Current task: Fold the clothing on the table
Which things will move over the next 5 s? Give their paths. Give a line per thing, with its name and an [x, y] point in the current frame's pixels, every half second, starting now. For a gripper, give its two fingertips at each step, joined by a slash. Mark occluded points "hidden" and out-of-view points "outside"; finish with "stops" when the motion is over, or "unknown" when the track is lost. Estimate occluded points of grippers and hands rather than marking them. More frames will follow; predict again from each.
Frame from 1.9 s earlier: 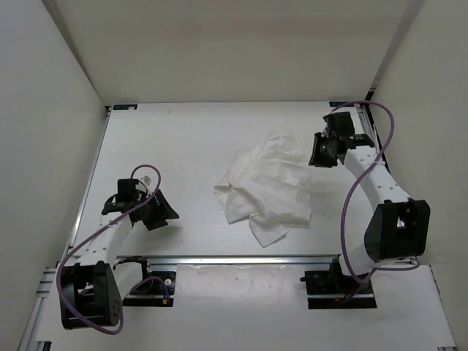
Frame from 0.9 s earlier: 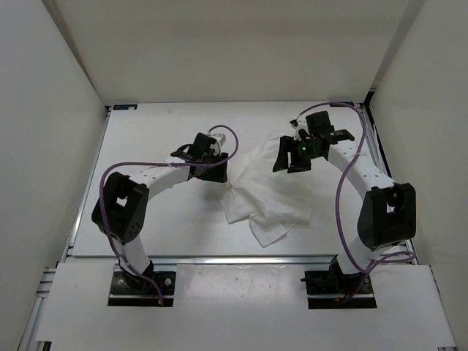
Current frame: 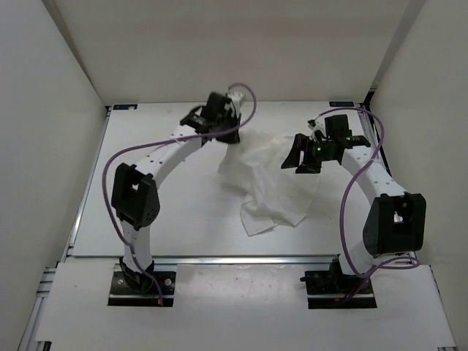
white pleated skirt: [271, 179] [214, 154] [215, 171] [212, 190] [209, 194] [210, 192] [213, 188] [217, 182] [217, 172] [211, 165] [209, 162]
robot's left gripper: [238, 141]/[238, 141] [206, 128]/[206, 128] [230, 148]/[230, 148] [176, 210]/[181, 209] [175, 209]/[186, 205] [176, 210]/[188, 207] [180, 216]/[183, 215] [200, 184]/[200, 184] [231, 114]/[231, 114] [186, 217]/[186, 217] [184, 211]/[184, 211]
robot's right gripper: [282, 167]/[295, 171] [274, 167]/[286, 172] [268, 167]/[281, 172] [261, 164]/[274, 168] [239, 172]/[251, 174] [238, 182]/[249, 183] [241, 181]/[251, 182] [249, 177]/[260, 178] [284, 169]/[296, 173] [265, 172]/[277, 175] [242, 182]/[251, 185]

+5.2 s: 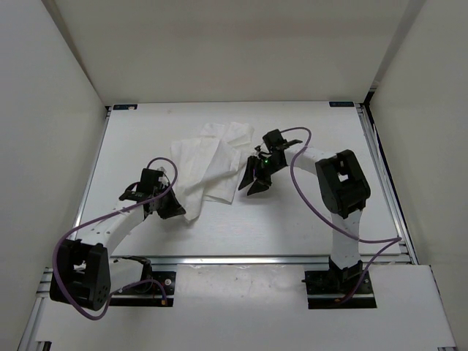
white pleated skirt: [209, 162] [209, 162] [219, 167] [243, 175] [245, 162] [242, 152] [245, 165] [244, 138] [248, 146] [258, 200] [260, 198]
robot's left gripper: [184, 211]/[184, 211] [184, 212]/[184, 212] [185, 210]/[185, 210] [197, 221]/[197, 221] [210, 131]/[210, 131] [185, 106]/[185, 106] [192, 127]/[192, 127] [197, 91]/[197, 91] [200, 187]/[200, 187] [203, 199]/[203, 199] [214, 187]/[214, 187]
robot's right gripper: [239, 189]/[247, 194] [227, 196]/[232, 200] [261, 186]/[261, 186] [287, 216]/[287, 216] [281, 121]/[281, 121] [299, 113]/[299, 113] [315, 121]/[315, 121] [305, 85]/[305, 85] [296, 183]/[296, 183] [290, 212]/[290, 212] [296, 219]/[296, 219]

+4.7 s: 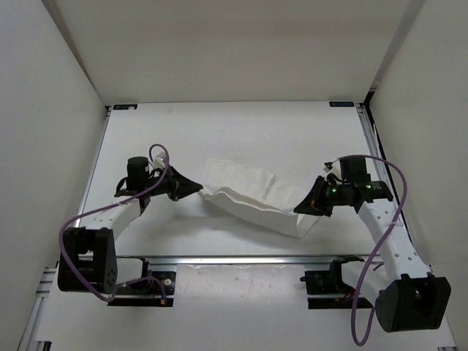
white pleated skirt: [257, 198] [262, 197] [261, 197] [257, 191] [255, 183] [253, 179] [252, 177] [250, 175] [246, 170] [241, 165] [241, 165]
robot's left gripper: [202, 187]/[202, 187] [221, 183]/[221, 183] [224, 175]/[224, 175] [219, 174]/[219, 174] [215, 170]/[215, 170] [207, 163]/[207, 163] [204, 169]/[204, 169] [202, 176]/[202, 176] [201, 173]/[201, 173] [203, 161]/[205, 157] [187, 138]/[189, 132]
robot's right gripper: [295, 210]/[295, 210] [298, 227]/[298, 227] [300, 225]/[300, 225] [301, 207]/[301, 207] [302, 194]/[302, 194] [300, 173]/[300, 173] [299, 170]/[299, 170] [298, 187]/[298, 187] [297, 180]/[297, 180] [289, 146]/[292, 149] [289, 136]/[292, 139]

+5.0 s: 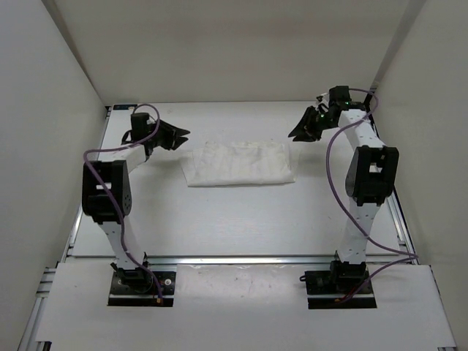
white pleated skirt: [241, 165] [241, 165] [241, 165] [241, 165] [241, 165] [241, 166] [241, 168] [241, 172] [242, 176] stops
robot's left gripper: [187, 138]/[189, 132] [199, 169]/[202, 165] [195, 172]/[198, 169] [189, 181]/[194, 177] [188, 178]/[194, 175] [191, 178]/[193, 177] [192, 180]/[192, 180] [193, 189]/[193, 189] [180, 196]/[187, 190] [173, 196]/[181, 190] [188, 183]/[188, 183]
robot's right gripper: [289, 136]/[292, 140] [289, 162]/[298, 167] [279, 153]/[284, 156] [276, 166]/[279, 168] [275, 168]/[278, 170] [275, 168]/[278, 170] [275, 168]/[279, 171] [275, 169]/[279, 171] [286, 159]/[293, 164] [295, 163]/[303, 168] [301, 169]/[308, 175]

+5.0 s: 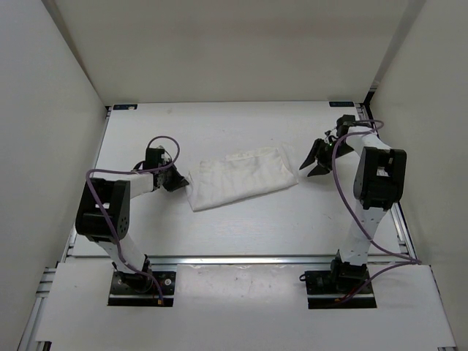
white pleated skirt: [242, 177] [240, 175] [234, 179] [238, 185] [258, 183] [237, 183] [233, 184] [246, 180] [248, 185] [247, 185] [243, 185]
robot's left gripper: [187, 183]/[187, 183] [182, 175]/[182, 175] [182, 177]/[182, 177] [192, 181]/[192, 181] [212, 189]/[212, 189] [206, 188]/[206, 188] [201, 189]/[201, 189] [196, 188]/[196, 188] [193, 191]/[193, 191] stops
robot's right gripper: [301, 169]/[308, 175] [295, 160]/[303, 167] [272, 173]/[272, 173] [283, 174]/[283, 174] [285, 162]/[285, 162] [231, 169]/[231, 169] [220, 170]/[220, 170] [279, 157]/[287, 167] [302, 174]/[317, 181] [296, 177]/[306, 187] [283, 172]/[290, 182]

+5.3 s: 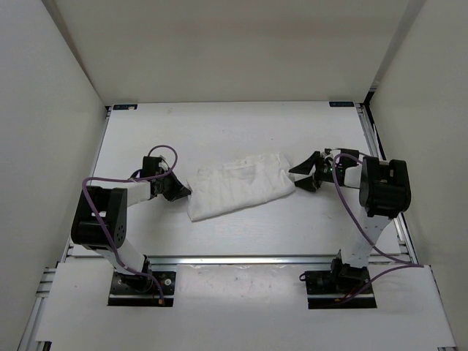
white pleated skirt: [240, 186] [236, 185] [232, 191] [230, 195] [227, 196] [225, 196] [223, 196] [215, 194] [206, 190] [209, 192] [209, 193]
robot's left gripper: [190, 192]/[190, 192] [190, 192]/[190, 192] [180, 163]/[182, 160] [232, 171]/[232, 171] [236, 179]/[236, 179] [227, 180]/[227, 180] [226, 181]/[226, 181] [224, 180]/[224, 180] [216, 177]/[216, 177] [207, 164]/[207, 164] [228, 184]/[228, 184]
robot's right gripper: [289, 171]/[293, 182] [272, 175]/[272, 175] [275, 188]/[275, 188] [274, 192]/[274, 192] [272, 193]/[272, 193] [269, 186]/[269, 186] [268, 185]/[268, 185] [242, 174]/[242, 174] [228, 178]/[228, 178] [245, 179]/[245, 179] [245, 179]/[245, 179]

